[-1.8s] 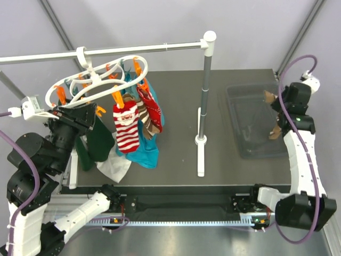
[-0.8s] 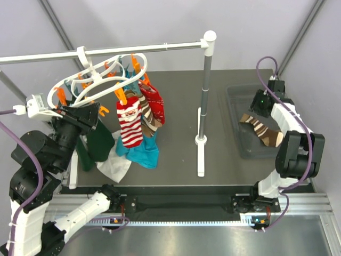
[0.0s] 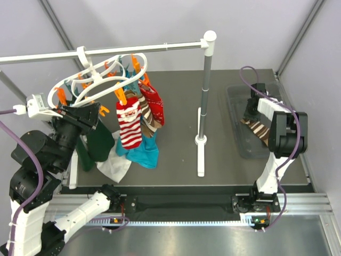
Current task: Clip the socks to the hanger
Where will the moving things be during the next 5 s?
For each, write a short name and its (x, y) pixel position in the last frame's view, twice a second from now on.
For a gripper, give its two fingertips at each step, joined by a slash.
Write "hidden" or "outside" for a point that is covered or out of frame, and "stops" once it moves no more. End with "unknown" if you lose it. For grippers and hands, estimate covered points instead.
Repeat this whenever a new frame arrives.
brown striped sock: (261, 131) (261, 133) (233, 119) (199, 155) (165, 155) (130, 155) (122, 149) (124, 143) (122, 143) (120, 145) (117, 146)
orange clothes peg: (100, 108) (100, 108) (102, 109) (103, 109) (104, 113) (105, 116) stops
white round clip hanger: (97, 80) (97, 80) (98, 81) (99, 81) (102, 84) (105, 87) (105, 87) (104, 86) (104, 86) (103, 86) (101, 87)
robot's left gripper: (95, 104)/(98, 103) (95, 104)/(98, 103) (97, 105)/(100, 103) (98, 105)/(101, 104) (99, 109)/(101, 108) (103, 111)/(106, 111) stops
robot's right gripper: (246, 121)/(249, 122) (250, 122)/(250, 122) (231, 114)/(231, 114) (191, 151)/(191, 151) (130, 150)/(130, 150) (117, 139)/(117, 139) (120, 131)/(120, 131) (119, 128)/(119, 128) (117, 129)/(117, 129) (115, 131)/(115, 131) (111, 131)/(111, 131)

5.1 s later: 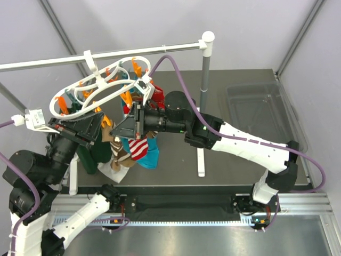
brown striped sock: (117, 146) (118, 145) (118, 145) (119, 147) (121, 149) (120, 148) (118, 149) (114, 149) (113, 147) (111, 145) (110, 143)
orange clothes peg: (103, 117) (103, 117) (102, 117) (100, 118) (98, 118) (97, 118) (96, 117) stops
robot's left gripper: (99, 112)/(102, 112) (99, 112)/(102, 112) (99, 112)/(101, 112) (95, 113)/(97, 113) (95, 113)/(97, 113) (94, 113)/(95, 112) (91, 111)/(92, 110) (91, 112)/(92, 111) (93, 112)/(94, 111) (94, 113)/(94, 112) (91, 116)/(93, 114)
robot's right gripper: (110, 131)/(110, 131) (113, 129)/(113, 129) (112, 129)/(112, 129) (117, 139)/(117, 139) (120, 134)/(120, 134) (118, 135)/(118, 135) (118, 136)/(118, 136) (113, 137)/(113, 137) (111, 133)/(111, 133) (109, 132)/(109, 132) (107, 130)/(107, 130)

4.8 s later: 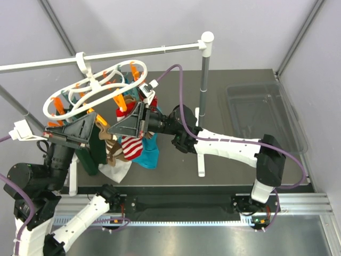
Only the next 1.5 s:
brown striped sock: (110, 143) (109, 142) (109, 128) (107, 128)
orange clothes peg: (97, 117) (93, 113) (93, 107) (91, 109)
robot's left gripper: (93, 113)/(94, 113) (89, 118)/(91, 115) (75, 131)/(82, 128) (111, 143)/(120, 141)
robot's right gripper: (108, 130)/(108, 130) (106, 129)/(106, 129) (114, 139)/(122, 135) (166, 158)/(182, 149)

